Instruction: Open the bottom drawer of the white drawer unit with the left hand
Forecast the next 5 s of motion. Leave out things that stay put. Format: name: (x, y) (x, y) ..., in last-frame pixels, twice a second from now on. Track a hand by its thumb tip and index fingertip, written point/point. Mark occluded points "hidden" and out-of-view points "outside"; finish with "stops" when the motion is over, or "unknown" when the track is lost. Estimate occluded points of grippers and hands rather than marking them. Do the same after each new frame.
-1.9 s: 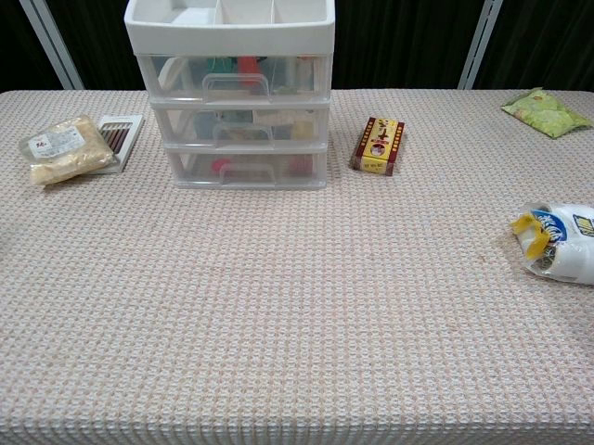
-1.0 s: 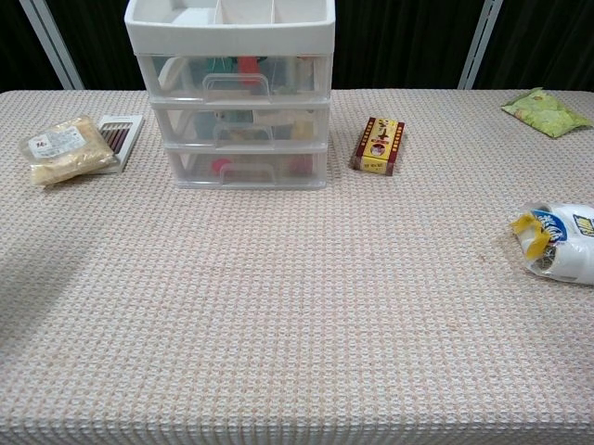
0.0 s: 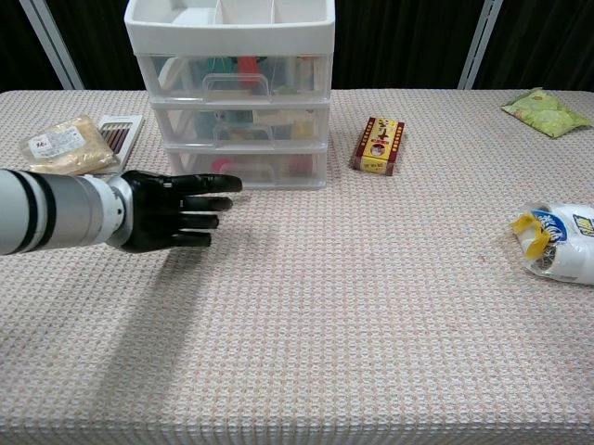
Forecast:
clear plastic drawer: (249, 159) (249, 159) (249, 159) (249, 156) (248, 171) (248, 172) (248, 172) (248, 172) (246, 184) (242, 201) (245, 206)
yellow cube: (303, 135) (303, 135) (303, 134) (303, 133) (304, 153) (304, 154) (304, 154) (304, 154) (305, 168) (305, 185) (308, 188)
pink binder clip: (300, 163) (300, 163) (300, 163) (302, 161) (305, 179) (305, 180) (305, 180) (305, 180) (306, 199) (307, 219) (312, 222)
left robot hand: (221, 198)/(240, 184) (250, 181)/(255, 169) (254, 171)/(249, 159) (255, 170)/(245, 165) (256, 196)/(243, 184) (239, 210)/(238, 212) (214, 188)/(227, 157) (212, 200)/(231, 165) (210, 230)/(232, 205) (201, 252)/(228, 231) (208, 222)/(247, 188)

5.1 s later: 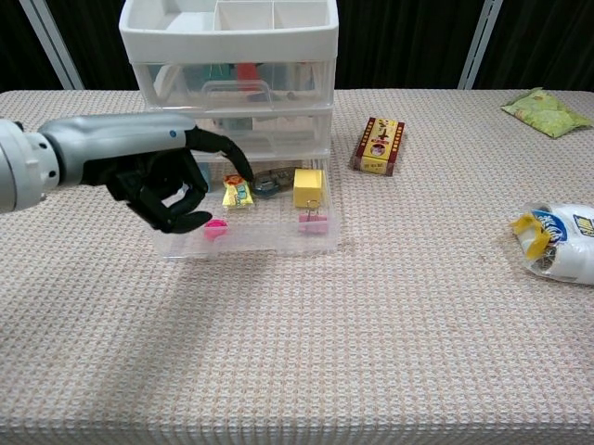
yellow cube: (308, 188) (308, 188) (308, 188) (306, 192) (291, 205) (291, 205) (297, 205) (295, 202) (283, 182) (255, 229) (291, 270)
left robot hand: (210, 216)/(251, 180) (247, 197)/(293, 175) (267, 191)/(309, 172) (266, 199)/(308, 183) (237, 208)/(275, 205) (252, 190)/(288, 169) (268, 218)/(303, 186) (279, 219)/(308, 186) (276, 196)/(296, 166) (244, 245)/(271, 216) (221, 259)/(287, 185)

